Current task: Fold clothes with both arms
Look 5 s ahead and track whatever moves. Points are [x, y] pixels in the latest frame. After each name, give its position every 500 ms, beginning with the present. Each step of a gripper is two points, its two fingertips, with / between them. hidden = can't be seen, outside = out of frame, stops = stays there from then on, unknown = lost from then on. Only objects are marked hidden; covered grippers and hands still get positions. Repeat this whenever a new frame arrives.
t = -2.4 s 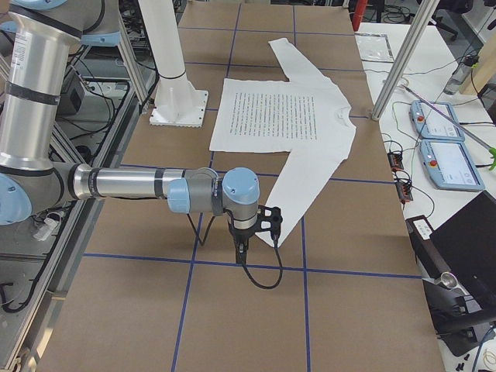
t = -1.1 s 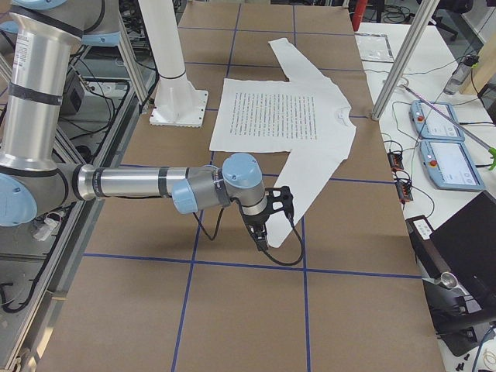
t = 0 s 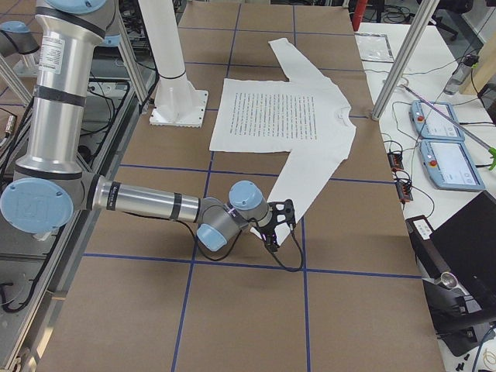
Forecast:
white long-sleeved shirt: [293, 125] [293, 125] [293, 125] [293, 125] [293, 125] [293, 124] [293, 124] [292, 121] [291, 118] [289, 114] [288, 113]
robot's right gripper: [275, 224]/[277, 246] [276, 232]/[278, 249] [274, 235]/[276, 250] [275, 235]/[277, 249] [274, 238]/[276, 249] [276, 242]/[276, 243] [282, 231]/[282, 231] [298, 180]/[298, 180] [316, 114]/[316, 115] [322, 72]/[322, 72] [314, 58]/[314, 58]

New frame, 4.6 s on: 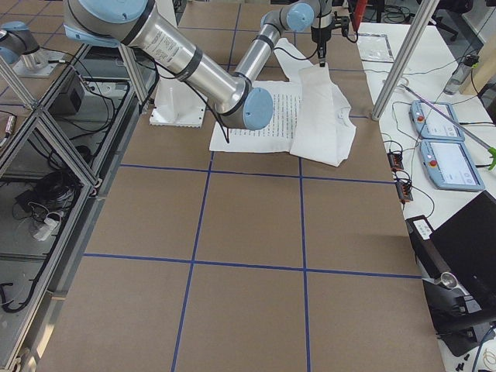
robot's left gripper: outside outside outside outside outside outside [283, 7]/[275, 13] [277, 28]/[269, 34] [274, 37]/[266, 43] [274, 41]/[267, 46] [273, 43]/[269, 46]
robot's right gripper: [322, 68]/[322, 68] [313, 58]/[313, 58] [313, 55]/[312, 59] [318, 50]/[316, 61] [330, 69]/[330, 81] [337, 104]/[342, 120] [320, 147]/[328, 167] [298, 165]/[306, 186] stops

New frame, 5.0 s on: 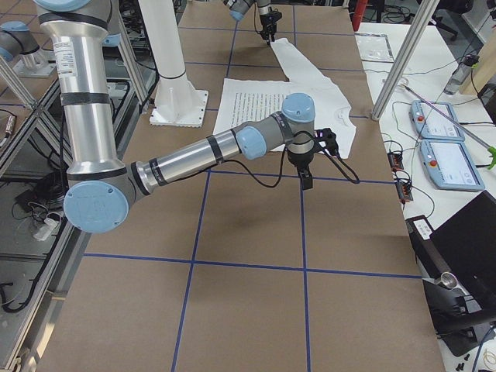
robot's left gripper: [273, 43]/[269, 46] [271, 44]/[271, 44] [283, 40]/[283, 40] [308, 35]/[308, 35] [324, 45]/[324, 45] [322, 78]/[321, 78] [298, 109]/[298, 109] [295, 107]/[289, 112] [312, 78]/[302, 86] [322, 45]/[310, 53] [320, 35]/[306, 42]
robot's right gripper: [298, 167]/[305, 188] [298, 165]/[305, 186] [297, 165]/[304, 187] [297, 166]/[304, 188] [296, 168]/[303, 189] [295, 171]/[302, 193] [295, 172]/[301, 194] [296, 169]/[302, 191] [304, 149]/[311, 169] [310, 129]/[315, 145] [312, 113]/[315, 125]

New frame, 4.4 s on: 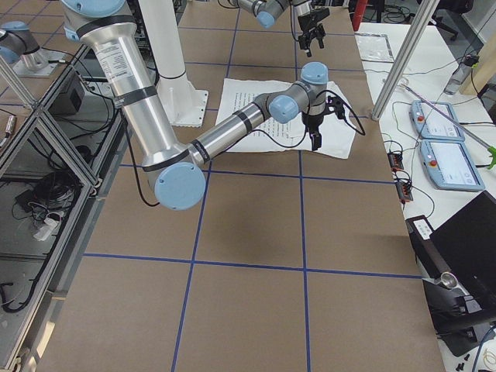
robot's left gripper: [321, 49]/[310, 57] [320, 35]/[307, 43] [317, 31]/[303, 38] [317, 30]/[303, 37] [317, 30]/[303, 37] [317, 30]/[303, 37] [316, 30]/[302, 38] [315, 32]/[302, 39] [315, 33]/[302, 40] [313, 34]/[301, 41] [298, 40]/[289, 45]
robot's right gripper: [309, 132]/[314, 149] [312, 115]/[315, 128] [313, 110]/[314, 120] [309, 118]/[310, 123] [305, 122]/[306, 127] [305, 125]/[305, 126] [309, 126]/[309, 126] [310, 140]/[310, 140] [312, 145]/[312, 146] [316, 135]/[318, 145] [295, 120]/[295, 136]

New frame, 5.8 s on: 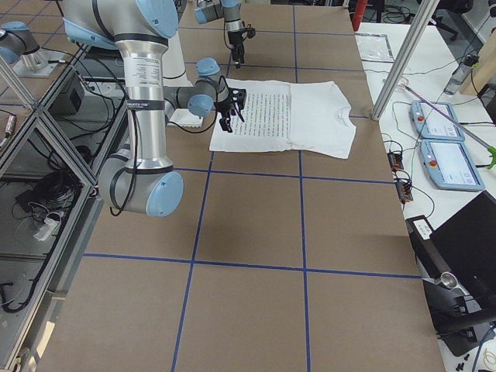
robot's left gripper: [242, 65]/[238, 69] [223, 72]/[220, 77] [219, 77]/[218, 80] [224, 76]/[223, 79] [227, 78]/[225, 82] [228, 83]/[226, 86] [228, 81]/[228, 83] [228, 80]/[228, 80] [227, 77]/[227, 78] stops
robot's right gripper: [234, 116]/[231, 132] [228, 118]/[225, 133] [228, 118]/[225, 133] [228, 118]/[225, 133] [228, 119]/[225, 134] [228, 118]/[225, 134] [228, 118]/[225, 134] [228, 118]/[225, 134] [227, 127]/[224, 143] [224, 136]/[221, 148] [219, 142]/[217, 150]

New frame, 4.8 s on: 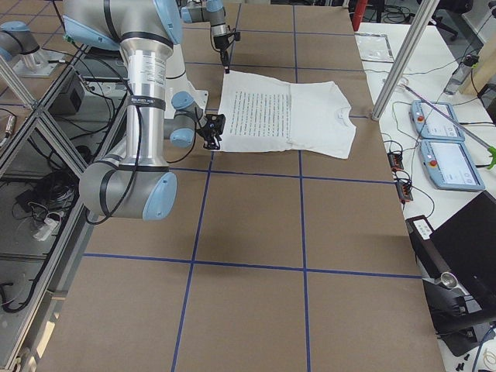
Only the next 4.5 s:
white long-sleeved shirt: [284, 116] [284, 116] [284, 116] [280, 114] [276, 111] [273, 108] [277, 110] [280, 111] [283, 112] [286, 113]
robot's left gripper: [228, 74]/[228, 74] [229, 74]/[229, 74] [230, 73]/[229, 73] [230, 73]/[229, 73] [228, 65]/[228, 65] [222, 44]/[222, 44] [234, 44]/[233, 44] [249, 45]/[249, 45] [251, 49]/[251, 50] [257, 62]/[256, 62]
robot's right gripper: [221, 141]/[219, 149] [216, 143]/[215, 151] [213, 144]/[212, 151] [212, 148]/[212, 149] [209, 130]/[209, 131] [206, 105]/[206, 105] [224, 101]/[224, 101] [252, 99]/[252, 99] [257, 100]/[257, 101] [257, 100]/[257, 100]

